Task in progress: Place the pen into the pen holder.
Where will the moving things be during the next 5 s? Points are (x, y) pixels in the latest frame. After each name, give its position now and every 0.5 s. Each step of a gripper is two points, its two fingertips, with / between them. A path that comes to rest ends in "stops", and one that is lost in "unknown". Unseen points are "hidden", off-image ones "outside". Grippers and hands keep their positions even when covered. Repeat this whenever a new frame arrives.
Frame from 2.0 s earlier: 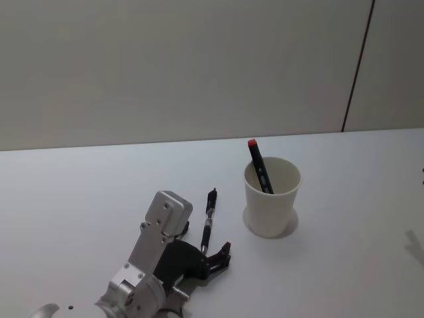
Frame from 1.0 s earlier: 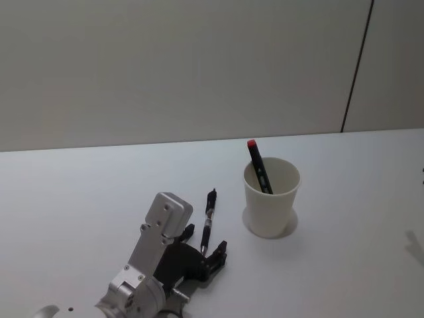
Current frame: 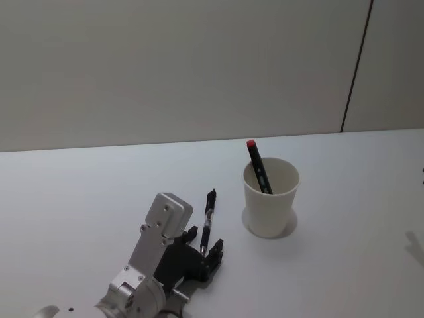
black ballpoint pen: (209, 222) (209, 222) (209, 222) (210, 222) (215, 222) (219, 223) (214, 216) (192, 181) (171, 132) (153, 68) (135, 12)
robot's left gripper: (195, 235)/(216, 247) (196, 236)/(214, 247) (198, 238)/(212, 246) (199, 239)/(210, 245) (200, 240)/(208, 244) (201, 241)/(207, 244) (197, 238)/(203, 242) (178, 205)/(185, 207) (156, 155)/(163, 158) (139, 98)/(147, 100) (123, 38)/(132, 40)
robot's right gripper: outside outside outside outside outside outside outside outside outside (420, 152)/outside (388, 123)/outside

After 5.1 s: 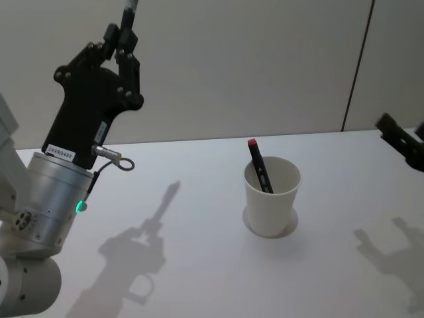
black ballpoint pen: (131, 2) (121, 2) (126, 2) (131, 2) (136, 3) (142, 3) (145, 3) (142, 3) (140, 3) stops
robot's left gripper: (121, 31)/(130, 34) (114, 14)/(124, 16) (114, 13)/(124, 15) (121, 19)/(131, 22) (127, 18)/(137, 22) (133, 22)/(143, 26) (133, 26)/(143, 30) (125, 23)/(135, 27) (125, 26)/(135, 30) stops
robot's right gripper: (382, 117)/(421, 124) (345, 71)/(372, 86) (324, 34)/(342, 57) (298, 11)/(320, 38) outside/(274, 6) outside outside outside outside outside outside

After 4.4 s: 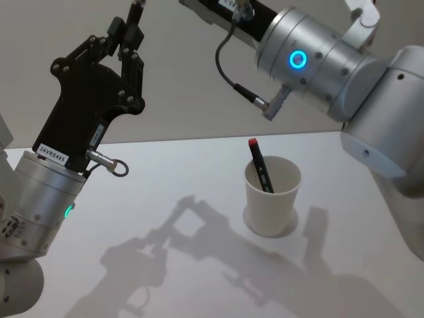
robot's left gripper: (126, 27)/(136, 31) (127, 28)/(137, 32) (127, 28)/(137, 32) (127, 28)/(137, 32) (127, 28)/(137, 32) (127, 28)/(137, 32) (127, 27)/(137, 32) (127, 27)/(137, 32) (115, 19)/(153, 35) (101, 14)/(167, 41) (80, 6)/(148, 33)

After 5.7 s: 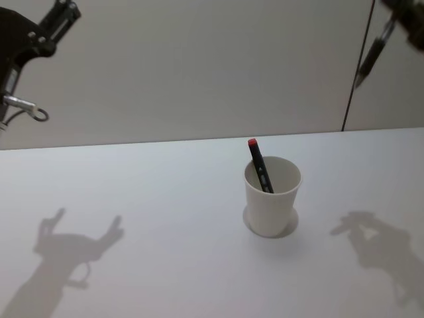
black ballpoint pen: (392, 23) (347, 68) (317, 87) (306, 102) (295, 118) (274, 160) (264, 183) stops
robot's left gripper: outside outside outside outside outside outside outside outside outside outside/(93, 10) (125, 66)/(174, 86)
robot's right gripper: outside (333, 55)/(340, 54) (307, 72)/(314, 70) (288, 94)/(294, 92) (285, 104)/(292, 102) (280, 110)/(289, 108) (268, 114)/(295, 107) (272, 100)/(314, 88) (341, 69)/(389, 59) (377, 64)/outside (362, 92)/(412, 80)

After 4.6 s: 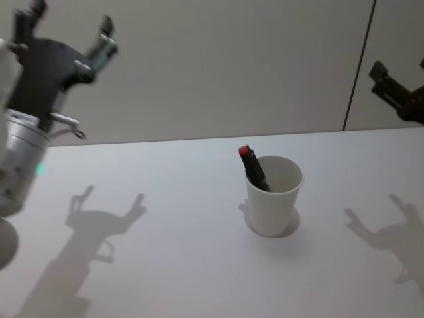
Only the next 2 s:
robot's left gripper: (49, 6)/(112, 27) (141, 80)/(188, 100) (176, 111)/(218, 133) stops
robot's right gripper: (375, 68)/outside (358, 98)/(407, 86) (336, 132)/(383, 119) (326, 147)/(371, 133) (326, 147)/(371, 133)

